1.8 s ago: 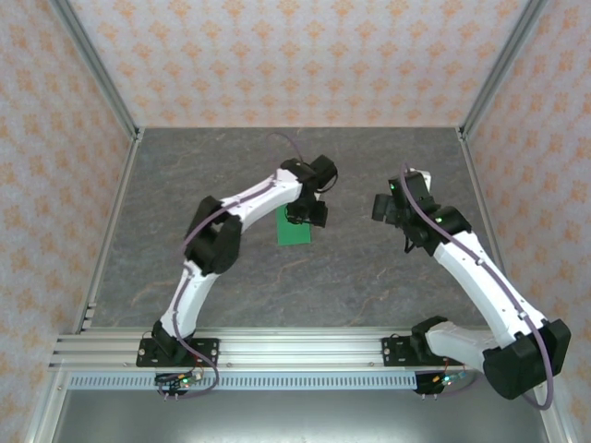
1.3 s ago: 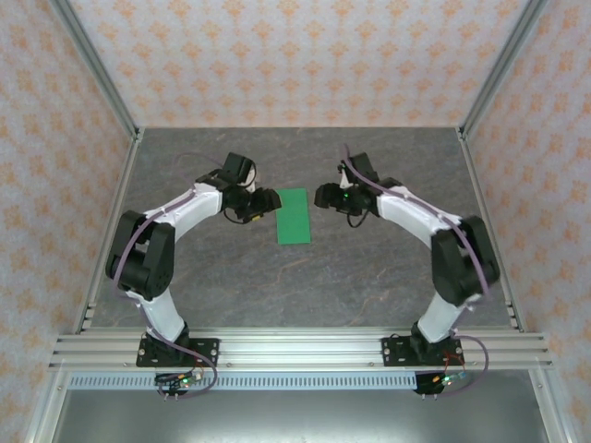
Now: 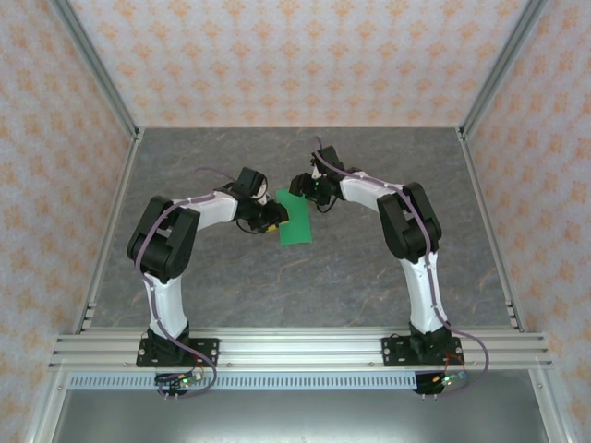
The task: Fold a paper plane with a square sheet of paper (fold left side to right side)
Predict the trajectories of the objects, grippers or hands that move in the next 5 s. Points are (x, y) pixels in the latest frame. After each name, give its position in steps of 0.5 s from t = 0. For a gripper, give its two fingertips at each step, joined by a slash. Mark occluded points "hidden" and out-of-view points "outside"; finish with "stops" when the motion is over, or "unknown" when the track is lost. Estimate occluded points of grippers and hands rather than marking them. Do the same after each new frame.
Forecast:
robot's left gripper: (279, 226)/(287, 221) (285, 226)/(287, 225) (287, 226)/(287, 226) (289, 226)/(289, 226) (289, 227)/(289, 227) (287, 228)/(290, 225) (268, 221)/(280, 214) (289, 203)/(293, 201) (295, 210)/(298, 209) stops
robot's right gripper: (292, 192)/(306, 197) (292, 192)/(306, 197) (301, 199)/(322, 197) (284, 257)/(303, 242) (283, 243)/(293, 233) (288, 239)/(289, 239) (289, 240)/(290, 240) (288, 242)/(289, 242) (291, 238)/(291, 238) (300, 227)/(301, 227) (305, 228)/(306, 228)

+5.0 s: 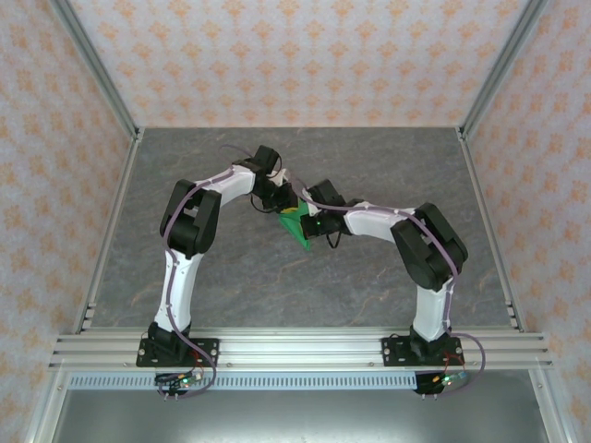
robot's left gripper: (294, 210)/(297, 209) (294, 210)/(297, 209) (294, 210)/(297, 209) (294, 210)/(297, 209) (293, 210)/(297, 208) (280, 201)/(283, 200) (293, 220)/(294, 219) (293, 226)/(294, 225) stops
robot's right gripper: (305, 228)/(306, 227) (306, 227)/(306, 227) (305, 224)/(306, 224) (307, 227)/(307, 227) (307, 227)/(307, 227) (306, 228)/(307, 227) (306, 227)/(307, 227) (306, 228)/(307, 227) (306, 227)/(307, 227) (302, 221)/(310, 219) (294, 240)/(299, 240)

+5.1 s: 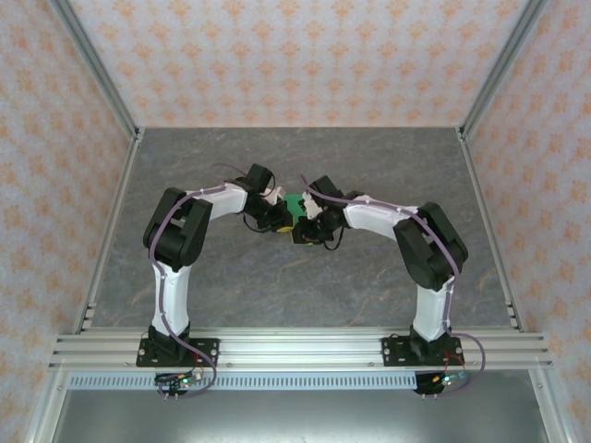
robot's left gripper: (292, 229)/(293, 229) (292, 229)/(293, 229) (292, 229)/(293, 229) (292, 229)/(293, 229) (292, 229)/(293, 229) (288, 231)/(289, 231) (297, 235)/(298, 235) (298, 239)/(299, 239) (297, 237)/(298, 237) (273, 224)/(273, 224) (269, 222)/(269, 222)
robot's right gripper: (294, 242)/(300, 242) (297, 244)/(302, 245) (299, 249)/(303, 249) (303, 246)/(303, 246) stops

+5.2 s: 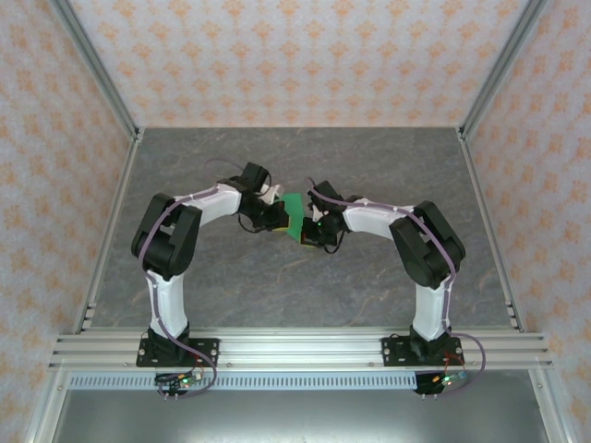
robot's left gripper: (288, 227)/(288, 227) (288, 226)/(289, 226) (288, 226)/(289, 226) (288, 226)/(289, 226) (289, 226)/(289, 226) (271, 204)/(281, 200) (269, 221)/(280, 215) (275, 222)/(284, 217) (278, 221)/(282, 218) (281, 213)/(285, 210) (282, 210)/(286, 207)
robot's right gripper: (305, 244)/(306, 245) (307, 245)/(307, 245) (296, 237)/(296, 238) (307, 243)/(308, 243) (321, 248)/(322, 248) (305, 214)/(320, 214) (298, 217)/(313, 216) (300, 221)/(315, 219) (299, 227)/(315, 223) (289, 235)/(305, 227) (292, 235)/(305, 229)

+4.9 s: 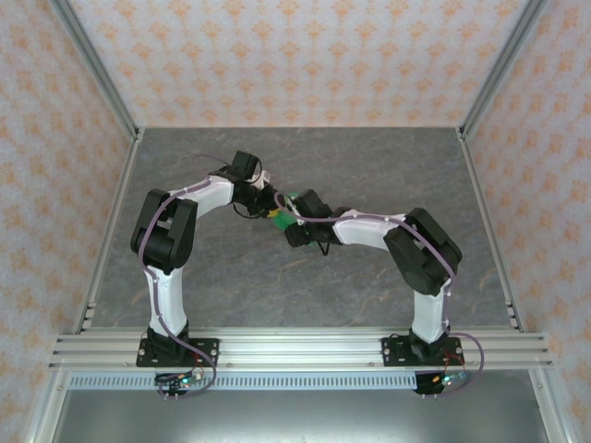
robot's left gripper: (281, 211)/(286, 208) (281, 211)/(286, 208) (271, 207)/(282, 200) (260, 212)/(270, 204) (279, 221)/(287, 216) (284, 216)/(292, 212) stops
robot's right gripper: (291, 235)/(305, 229) (295, 231)/(303, 228) (296, 229)/(297, 229) (297, 226)/(297, 226) (297, 227)/(297, 227) (298, 225)/(298, 226) (298, 226)/(299, 226) (296, 226)/(300, 227) (299, 215)/(307, 217) (295, 206)/(301, 208) (297, 208)/(301, 210)

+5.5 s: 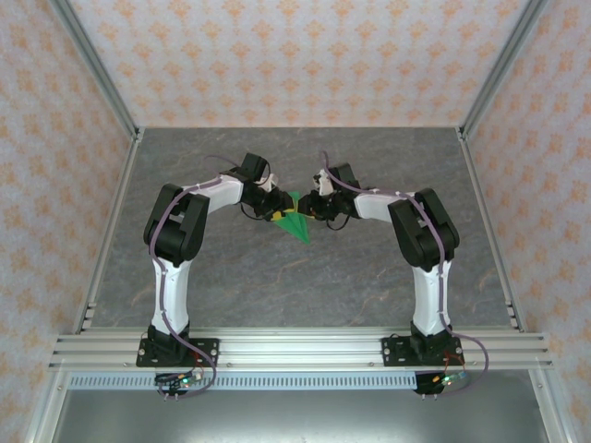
robot's left gripper: (285, 216)/(293, 211) (285, 216)/(293, 211) (285, 216)/(293, 211) (285, 216)/(293, 211) (285, 215)/(292, 210) (292, 194)/(295, 192) (291, 206)/(294, 204) stops
robot's right gripper: (296, 210)/(301, 212) (298, 211)/(298, 212) (300, 212)/(301, 212) (302, 214)/(302, 215) (303, 215)/(303, 215) (303, 215)/(303, 215) (303, 215)/(303, 215) (302, 214)/(305, 214) (293, 212)/(297, 212) (293, 230)/(298, 231) (296, 233)/(301, 234)

